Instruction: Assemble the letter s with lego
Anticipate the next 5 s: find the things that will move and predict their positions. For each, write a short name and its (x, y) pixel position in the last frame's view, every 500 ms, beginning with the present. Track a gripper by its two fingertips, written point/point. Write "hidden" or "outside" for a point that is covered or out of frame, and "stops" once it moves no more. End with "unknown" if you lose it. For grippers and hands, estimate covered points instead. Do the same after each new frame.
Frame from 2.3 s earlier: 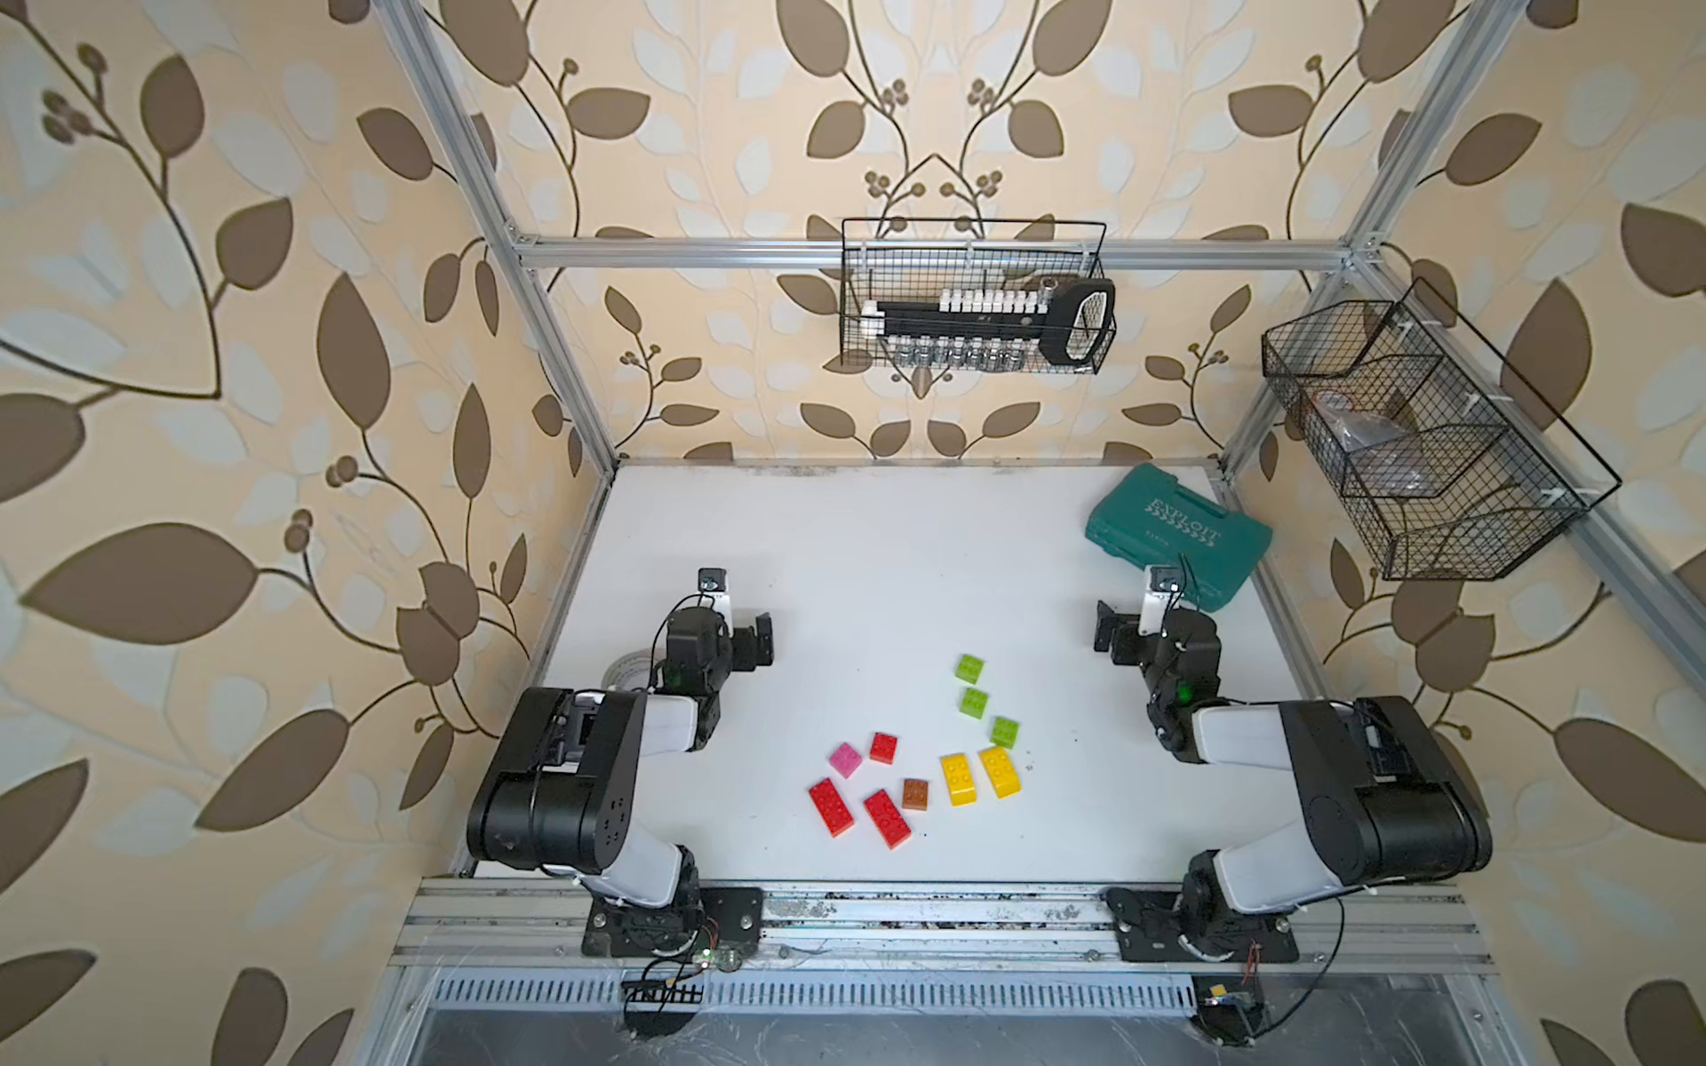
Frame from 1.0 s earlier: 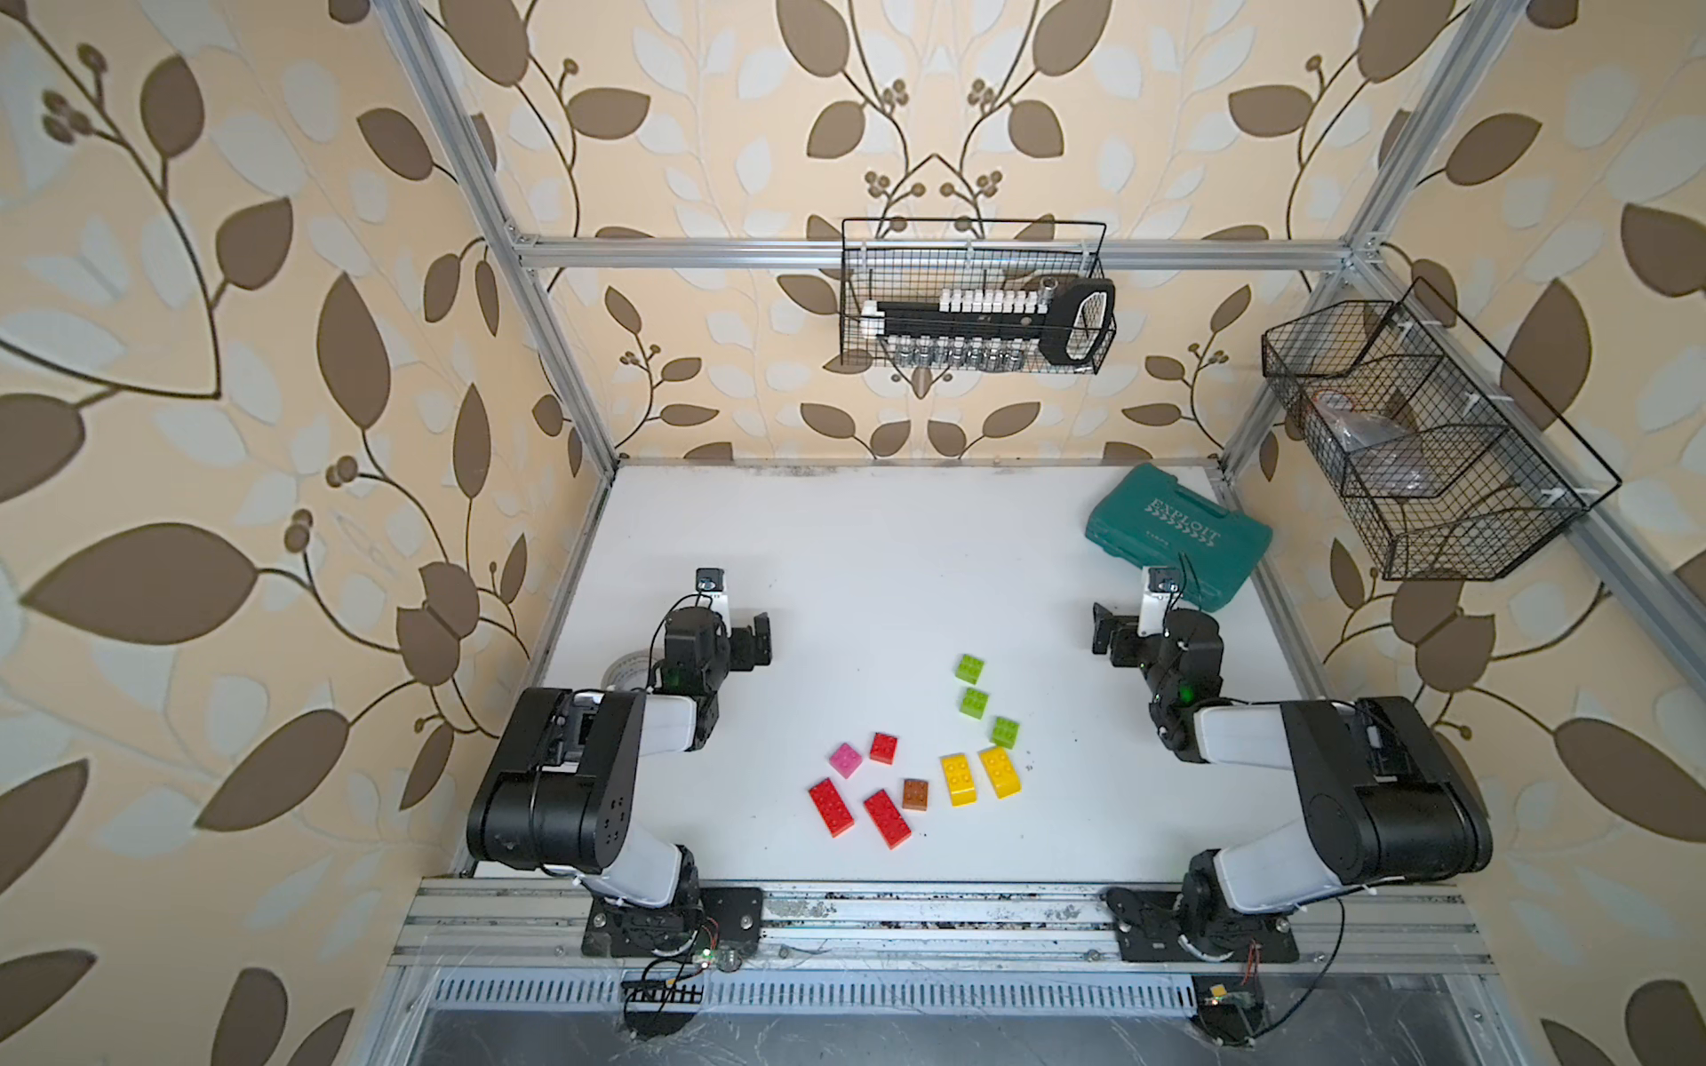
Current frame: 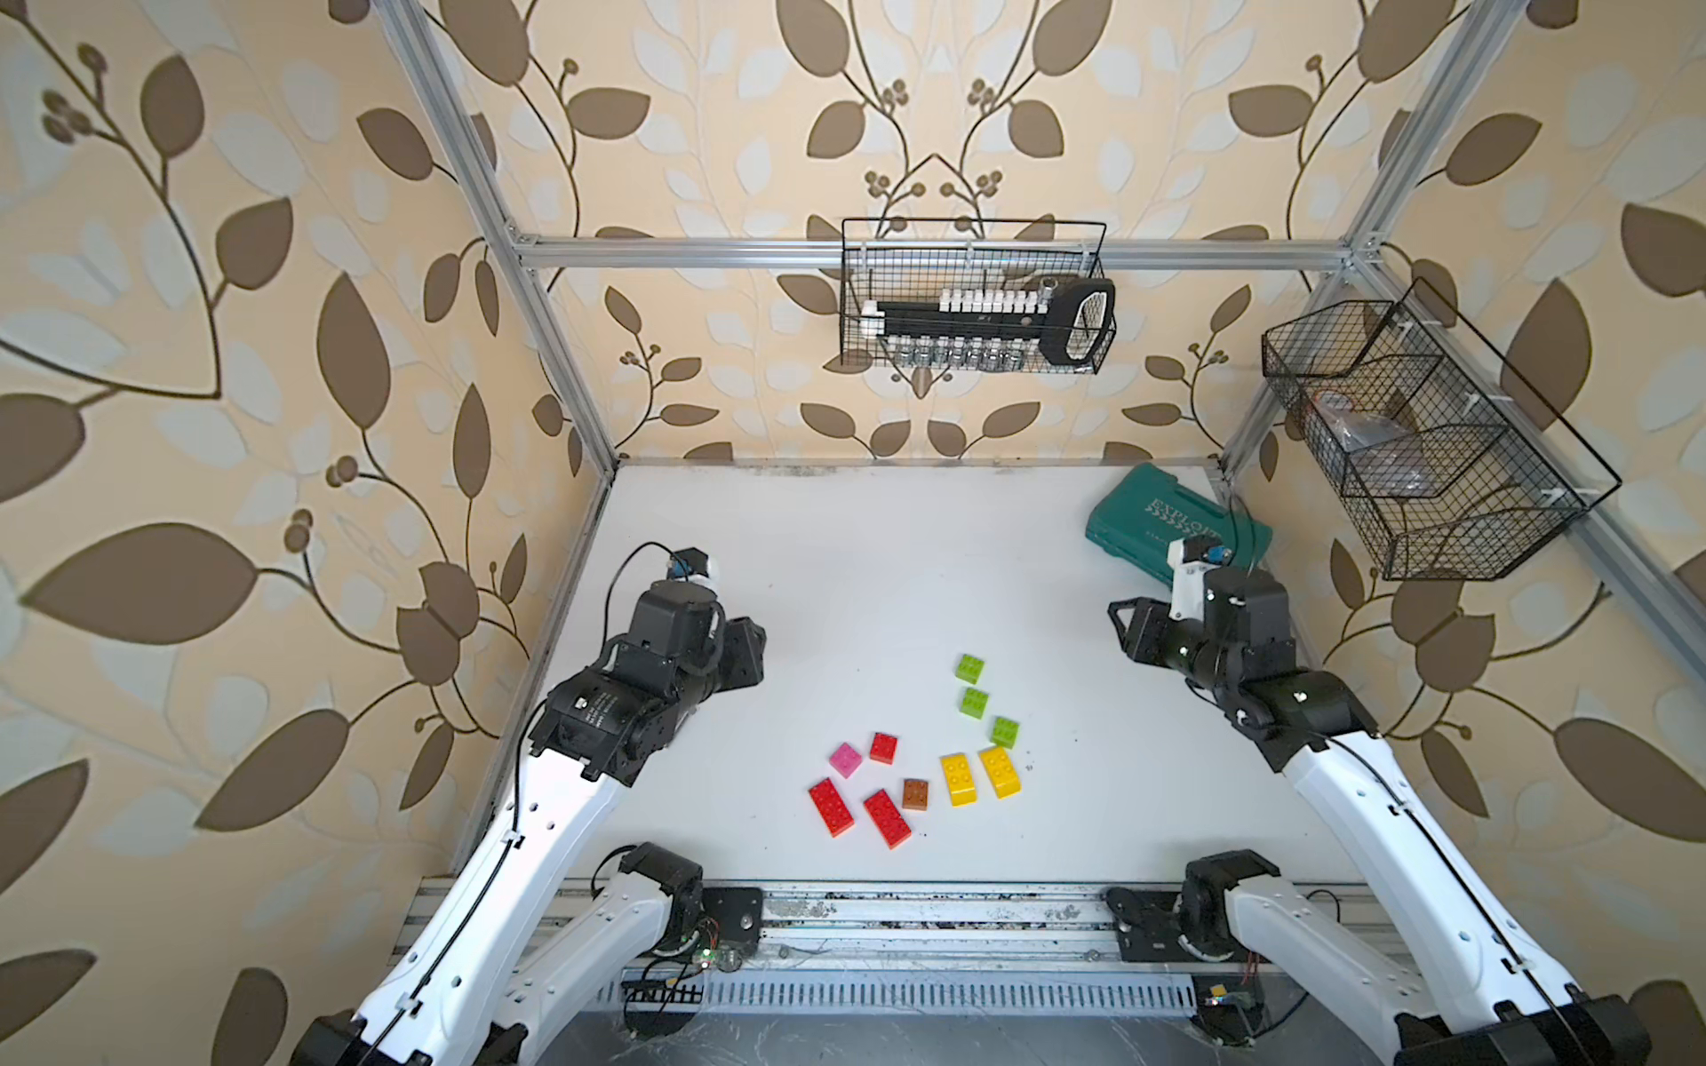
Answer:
long red lego brick: (888, 818) (888, 818) (888, 818) hidden hidden hidden hidden hidden hidden hidden (912, 637)
robot's left gripper: (734, 642)/(764, 636) (849, 787)/(880, 791) (873, 818)/(929, 814) (870, 834)/(903, 823) (870, 831)/(911, 814) (866, 837)/(905, 820) (873, 837)/(905, 825) (874, 833)/(896, 826) (893, 745)/(918, 743) (891, 607)/(911, 621) (899, 635)/(907, 653)
robot's right gripper: (1112, 609)/(1140, 614) (1092, 696)/(1136, 702) (1084, 702)/(1137, 708) (1077, 708)/(1128, 712) (1076, 708)/(1127, 713) (1076, 710)/(1125, 714) (1079, 711)/(1121, 714) (1081, 711)/(1119, 714) (1082, 696)/(1119, 699) (1074, 675)/(1109, 676) (1067, 665)/(1099, 660)

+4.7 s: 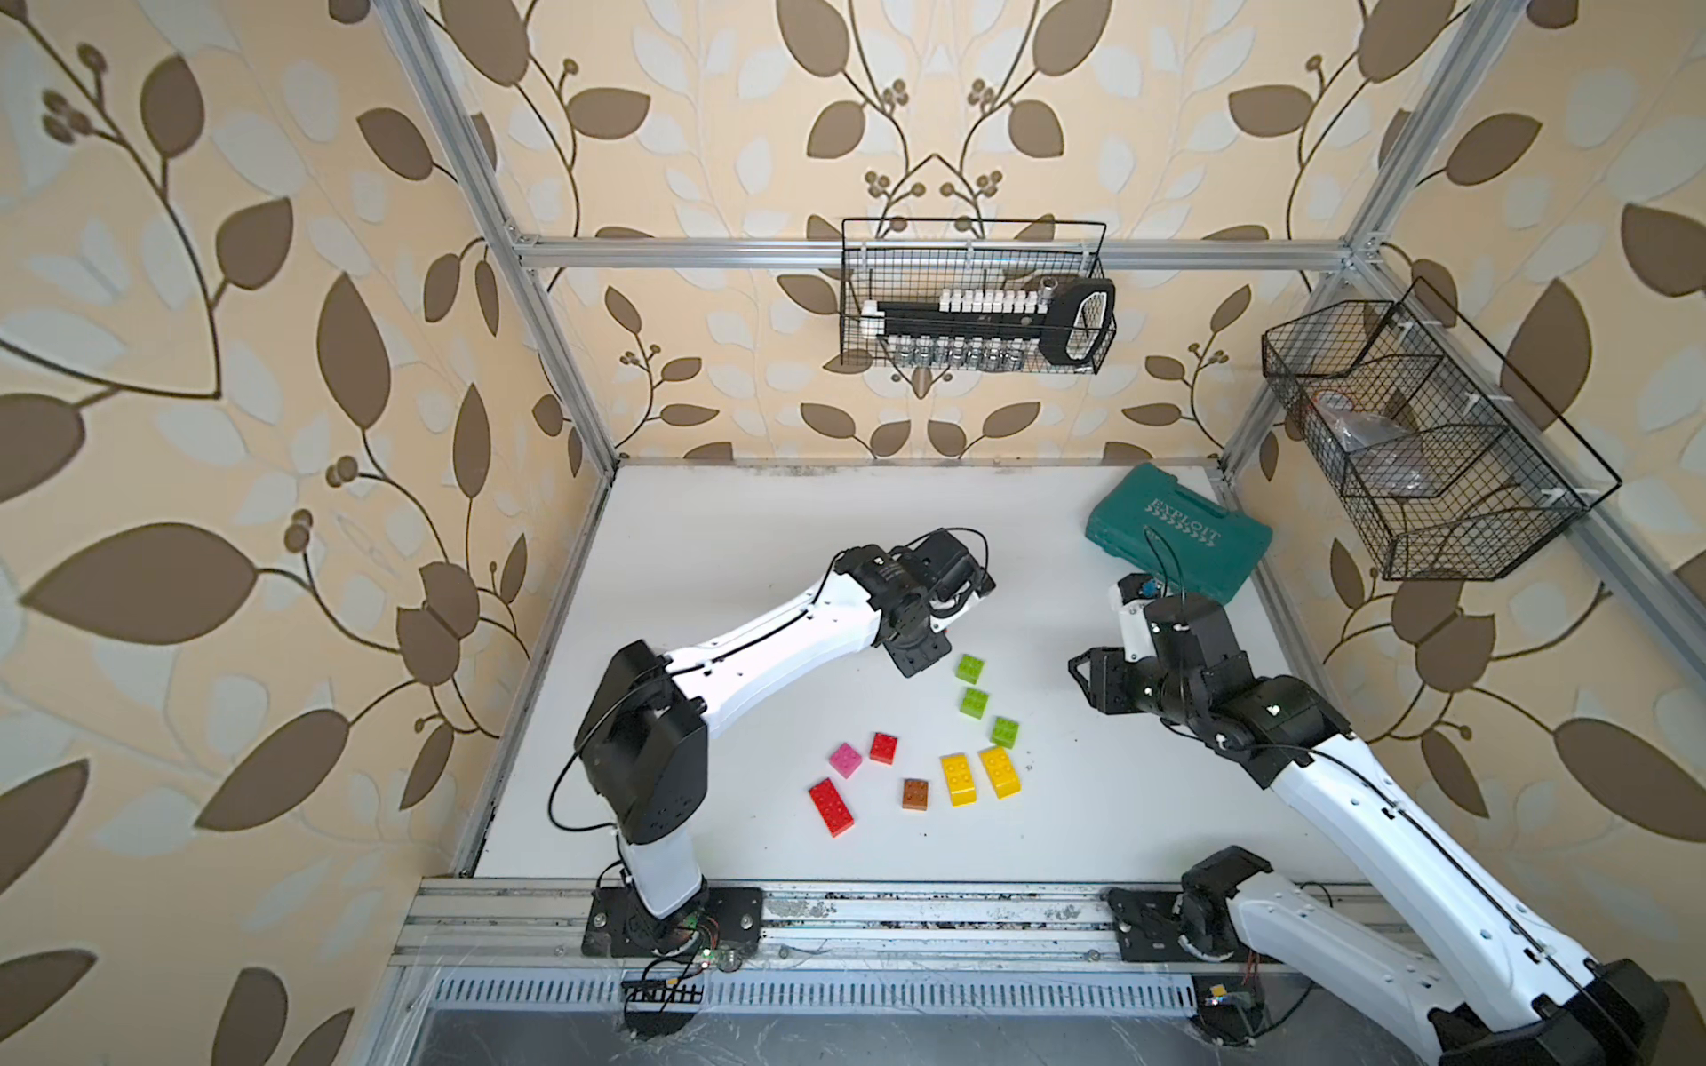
small green lego brick: (1005, 730) (1005, 730) (1005, 730) (1005, 730) (1005, 730) (1005, 730) (1005, 730) (1005, 730) (1005, 730) (1008, 730) (984, 690)
robot's left gripper: (905, 629)/(917, 649) (904, 637)/(911, 655) (897, 633)/(900, 650) (891, 633)/(894, 660) (894, 611)/(901, 650) (848, 617)/(861, 626) (815, 666)/(829, 668) (804, 661)/(826, 662) stops
robot's right gripper: (1072, 667)/(1105, 665) (1063, 665)/(1096, 659) (1058, 663)/(1091, 656) (1051, 666)/(1092, 655) (1053, 667)/(1097, 658) (1032, 693)/(1072, 690) (1003, 723)/(1043, 727) (994, 724)/(1031, 730) (996, 725)/(1023, 730) (998, 727)/(1023, 733) (998, 699)/(1014, 701)

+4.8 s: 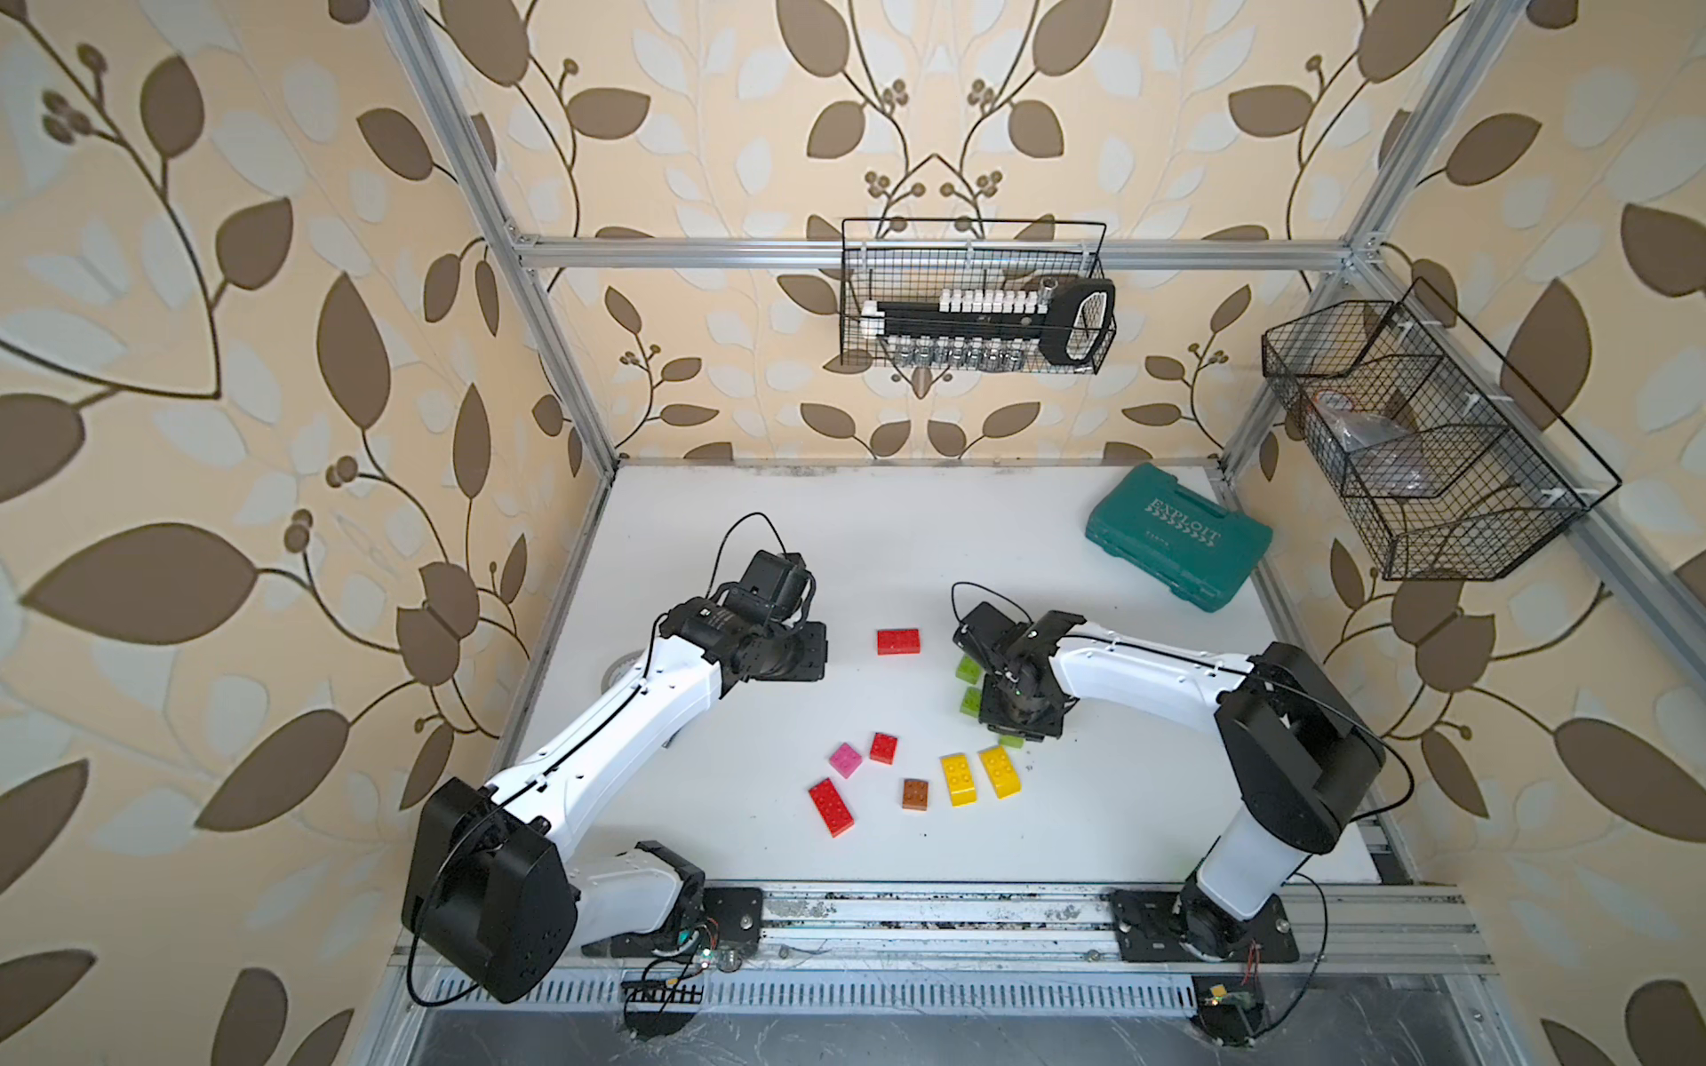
small green lego brick: (1013, 730) (940, 630) (913, 626) stops
robot's right gripper: (1005, 726)/(1020, 730) (933, 620)/(949, 620) (905, 618)/(920, 618) (903, 625)/(917, 625) (903, 627)/(917, 627) (904, 629)/(918, 628) (904, 633)/(918, 632) (902, 633)/(916, 632) (903, 632)/(917, 632) (894, 633)/(926, 632) (899, 620)/(933, 619)

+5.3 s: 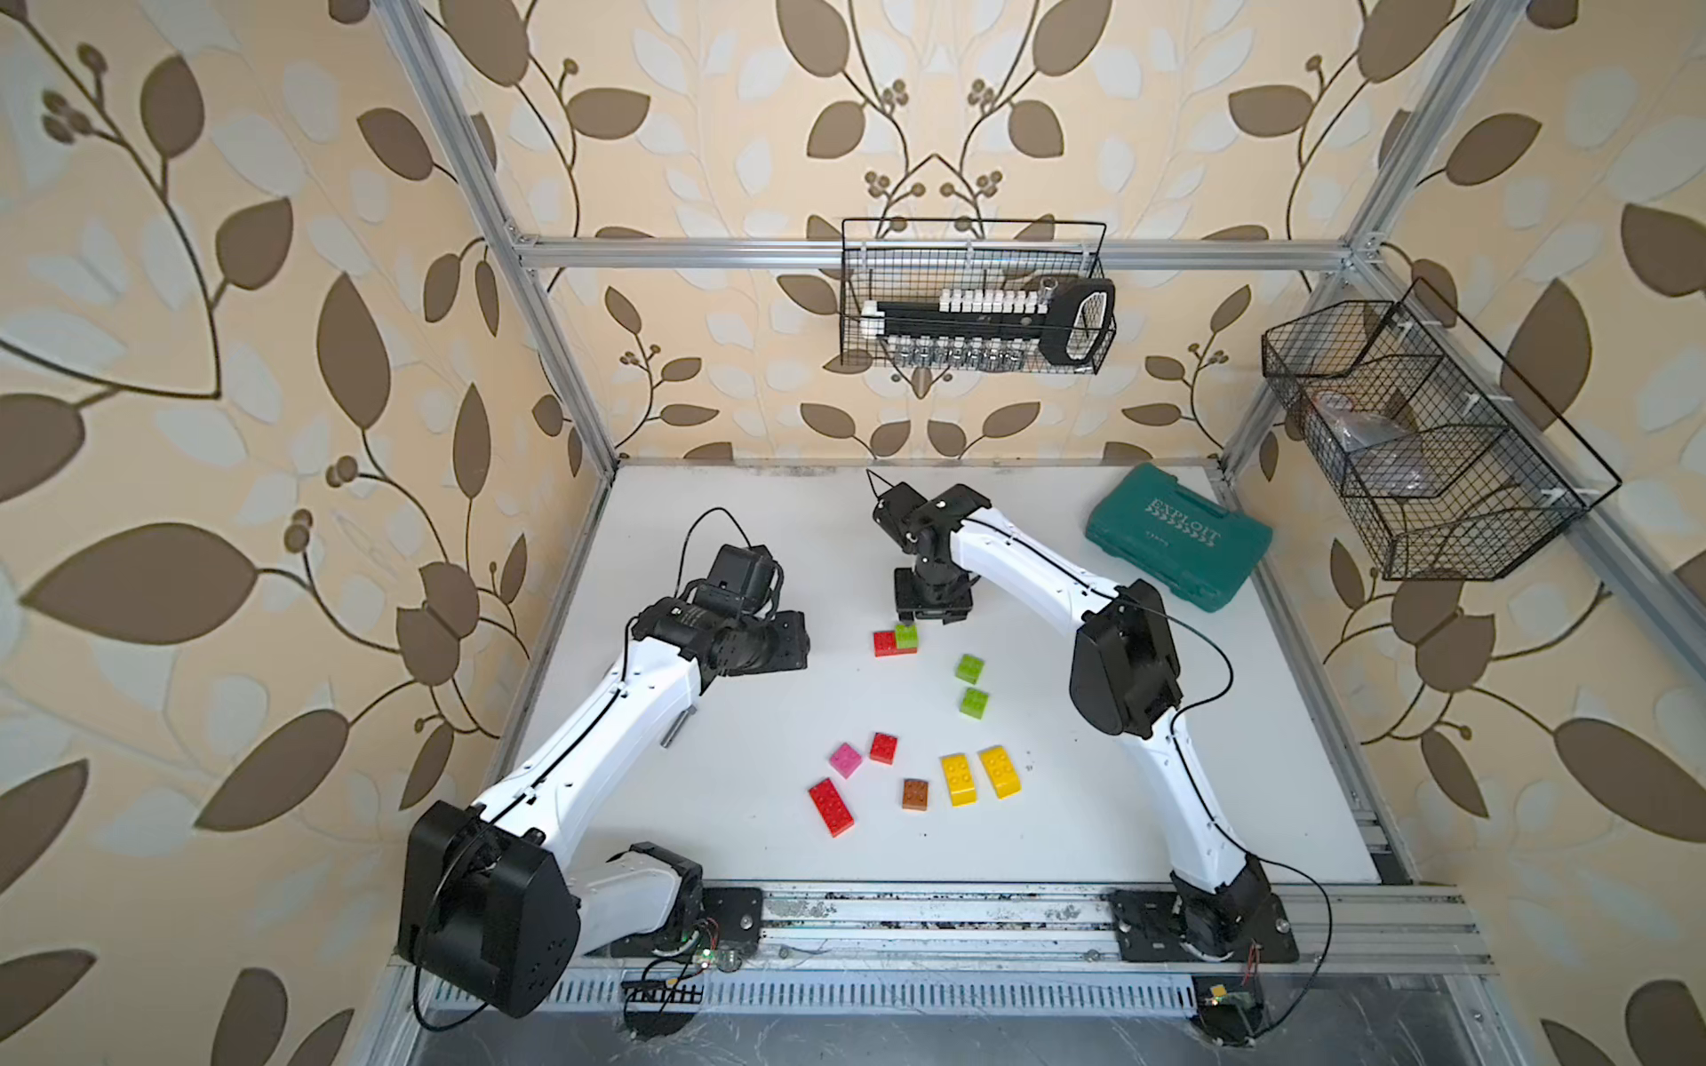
small green lego brick: (973, 701) (973, 701) (973, 701) (973, 701) hidden (973, 701) (973, 701) hidden hidden hidden (906, 693)
robot's left gripper: (768, 650)/(807, 645) (768, 650)/(807, 645) (770, 652)/(806, 648) (908, 715)/(938, 725) (981, 717)/(1020, 733) (966, 702)/(1010, 724) (952, 692)/(991, 709) (966, 698)/(985, 706) (917, 695)/(937, 698) (898, 693)/(920, 694) (894, 695)/(930, 696)
robot's right gripper: (909, 622)/(941, 621) (909, 628)/(941, 627) (915, 585)/(951, 584) (1057, 653)/(1085, 656) (1104, 656)/(1144, 665) (1094, 661)/(1136, 670) stops

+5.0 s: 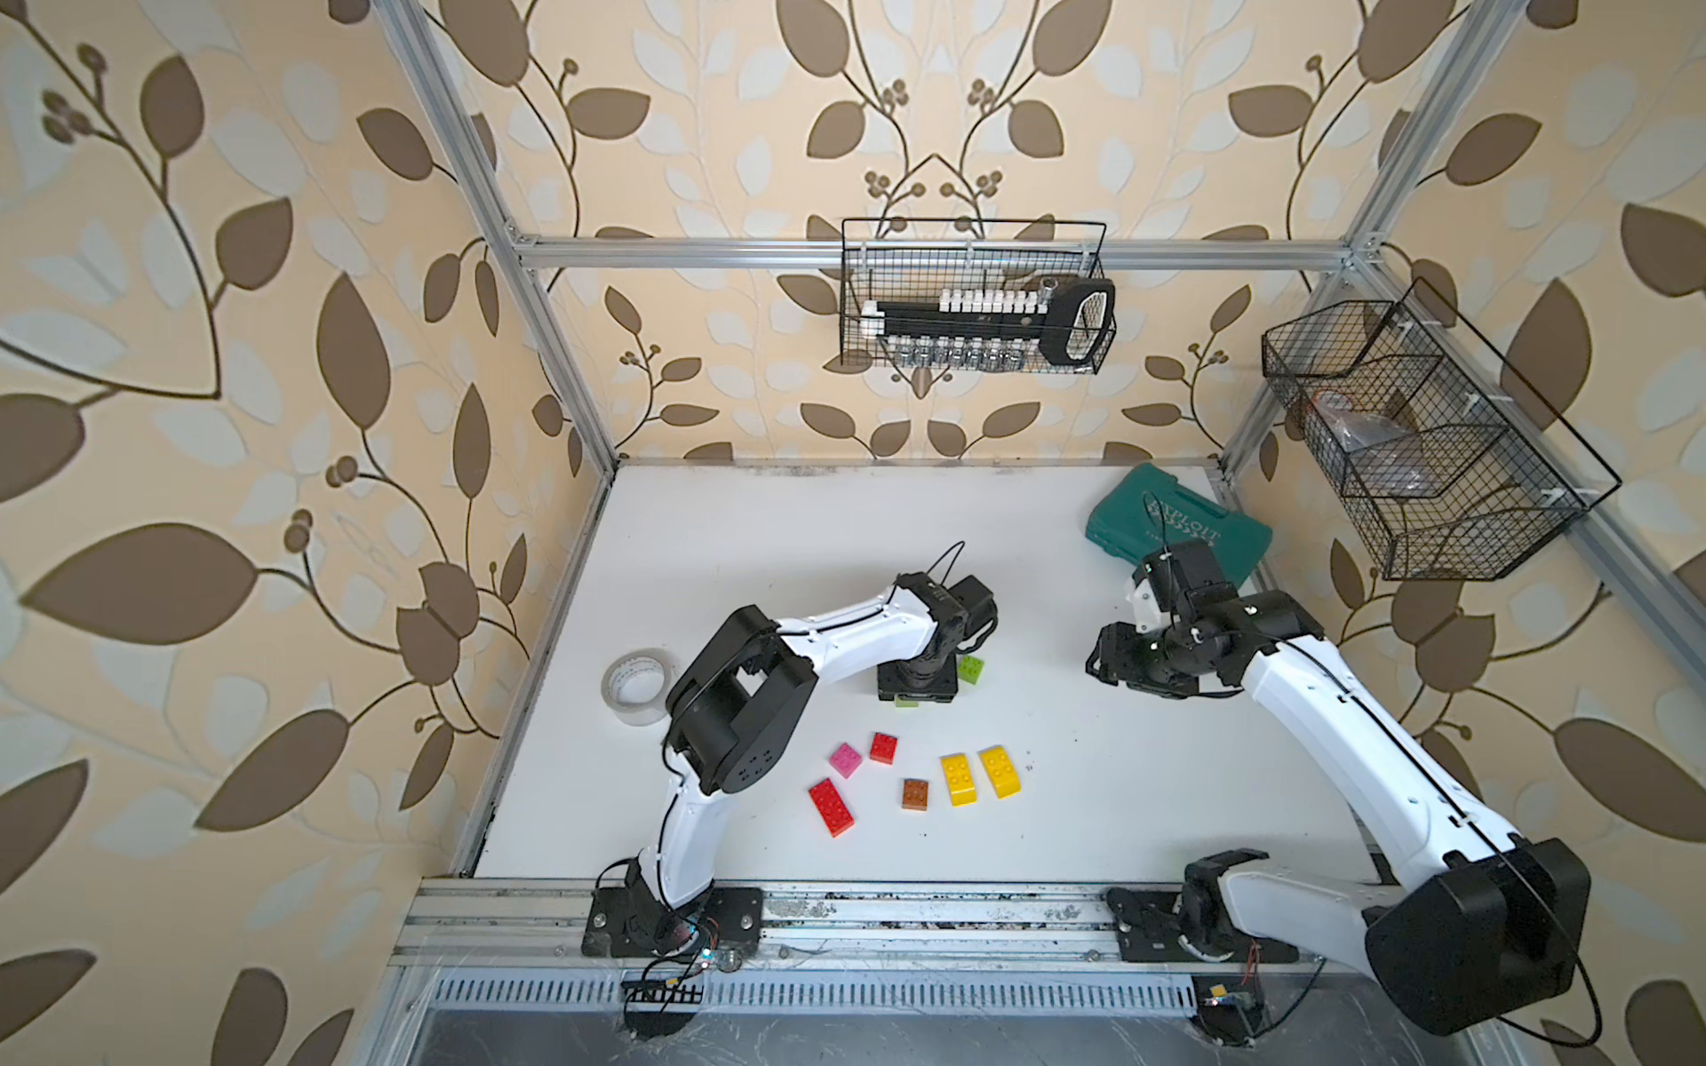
small green lego brick: (968, 666) (968, 666) (968, 666) (968, 666) (970, 669) (960, 667) (910, 673) (900, 682) stops
robot's left gripper: (893, 694)/(929, 695) (790, 636)/(830, 630) (757, 652)/(797, 645) (755, 656)/(795, 648) (755, 655)/(795, 647) (754, 654)/(793, 646) (737, 653)/(778, 643) stops
robot's right gripper: (1088, 668)/(1128, 677) (981, 655)/(1020, 662) (955, 658)/(994, 669) (957, 669)/(989, 678) (962, 664)/(985, 671) (963, 665)/(978, 668) (900, 667)/(916, 667) (891, 678)/(907, 678) stops

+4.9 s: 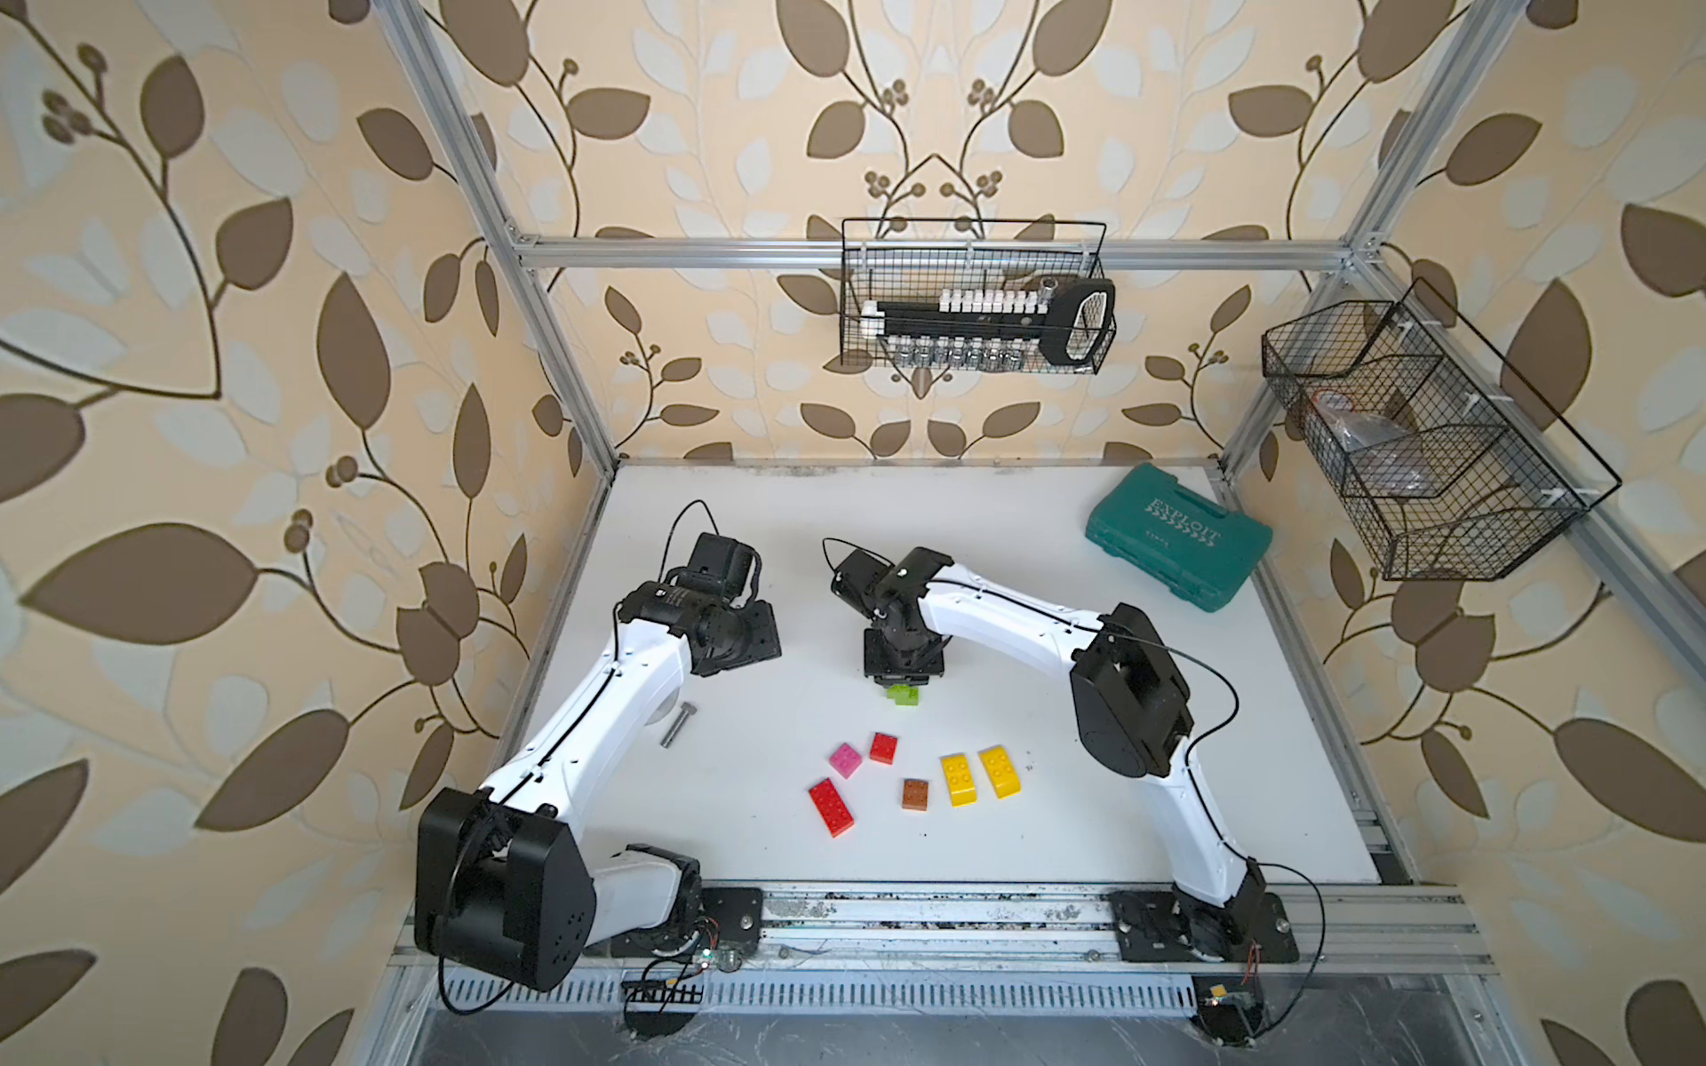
robot's right gripper: (891, 684)/(907, 684) (893, 684)/(909, 685) (892, 685)/(907, 686) (893, 684)/(908, 686) (893, 687)/(908, 689) (896, 688)/(911, 689) (896, 686)/(911, 687) (895, 687)/(911, 688) (895, 688)/(910, 689) (886, 682)/(916, 684) (892, 655)/(927, 639)

